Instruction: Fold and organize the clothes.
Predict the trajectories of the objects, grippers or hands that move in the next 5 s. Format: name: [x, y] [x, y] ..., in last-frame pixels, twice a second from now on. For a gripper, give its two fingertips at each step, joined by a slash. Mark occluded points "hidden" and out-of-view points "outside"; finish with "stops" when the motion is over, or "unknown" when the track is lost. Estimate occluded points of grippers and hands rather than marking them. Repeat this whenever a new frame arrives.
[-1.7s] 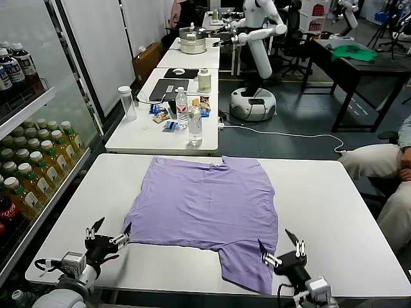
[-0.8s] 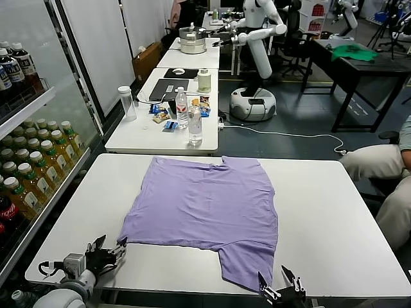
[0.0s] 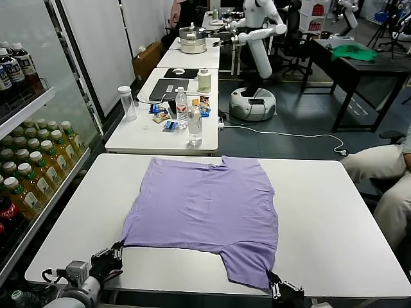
purple t-shirt: [209, 214] [208, 211] [207, 208] [207, 205] [207, 205] [207, 205] [207, 205] [206, 209] [209, 222] [209, 229] [209, 229]
robot's left gripper: [121, 242]/[122, 242] [114, 254]/[115, 254] [120, 230]/[122, 230] [125, 216]/[127, 216] [114, 207]/[128, 208] [113, 226]/[137, 228] [124, 231]/[134, 231] [127, 235]/[129, 235] [119, 254]/[124, 255] [107, 229]/[127, 233] [115, 198]/[138, 202]
robot's right gripper: [274, 269]/[273, 270] [281, 262]/[279, 263] [277, 235]/[275, 236] [275, 224]/[273, 224] [287, 221]/[272, 224] [292, 240]/[269, 244] [276, 245]/[268, 246] [282, 247]/[280, 247] [291, 260]/[286, 261] [295, 219]/[275, 223] [275, 175]/[253, 176]

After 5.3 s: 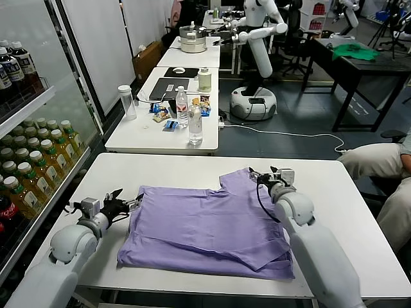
purple t-shirt: [209, 229] [209, 229] [209, 229] [209, 228] [207, 229] [206, 233] [205, 237] [205, 241] [205, 241] [202, 240] [190, 236]
robot's left gripper: [122, 189]/[143, 194] [125, 185]/[146, 189] [130, 188]/[145, 190] [140, 189]/[143, 189] [136, 189]/[137, 189] [131, 203]/[132, 203] [124, 212]/[128, 212] [119, 213]/[137, 216] [120, 222]/[144, 222] [128, 224]/[140, 224] [120, 219]/[121, 219]
robot's right gripper: [267, 169]/[247, 170] [260, 169]/[241, 169] [254, 172]/[241, 172] [249, 172]/[247, 172] [256, 176]/[255, 176] [266, 196]/[264, 196] [277, 211]/[269, 213] [289, 213]/[265, 218] [286, 217]/[260, 222] [285, 221]/[259, 227] [284, 221]/[258, 227]

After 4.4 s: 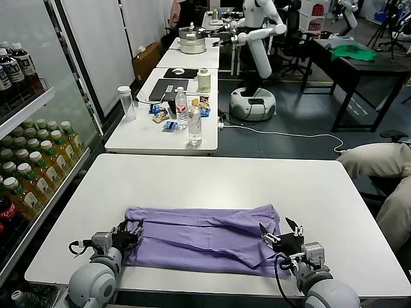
purple t-shirt: [205, 241] [192, 236] [180, 232] [177, 230] [183, 230] [183, 231] [183, 231] [183, 231] [169, 230] [118, 219] [150, 218]
robot's left gripper: [127, 224]/[142, 224] [126, 222]/[128, 222] [83, 202]/[85, 202] [146, 200]/[148, 201] [191, 201]/[197, 201] [165, 203]/[185, 203] [127, 222]/[152, 221] [137, 226]/[153, 226] [139, 224]/[141, 224] [81, 193]/[83, 193] [165, 200]/[167, 200]
robot's right gripper: [285, 220]/[259, 226] [284, 222]/[258, 228] [285, 217]/[259, 223] [292, 216]/[266, 221] [293, 216]/[267, 222] [292, 216]/[266, 221] [292, 215]/[265, 221] [292, 214]/[265, 219] [293, 211]/[267, 217] [294, 210]/[268, 215] [297, 210]/[270, 215]

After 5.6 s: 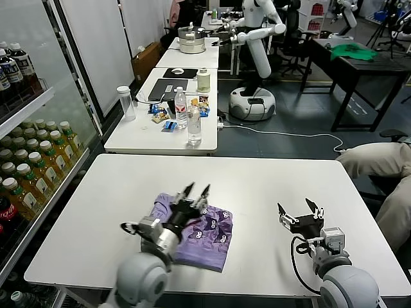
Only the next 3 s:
purple t-shirt: [188, 232] [188, 232] [188, 232] [218, 223] [233, 219] [236, 219] [236, 219]
robot's left gripper: [193, 186]/[208, 188] [133, 181]/[161, 185] [123, 185]/[150, 189] [120, 189]/[147, 193] [124, 192]/[151, 197] [127, 188]/[154, 194] [134, 178]/[160, 186]
robot's right gripper: [304, 201]/[277, 206] [260, 223]/[235, 227] [230, 231]/[218, 232] [233, 215]/[232, 215] [268, 203]/[265, 203] [301, 186]/[283, 188] [323, 174]/[296, 178]

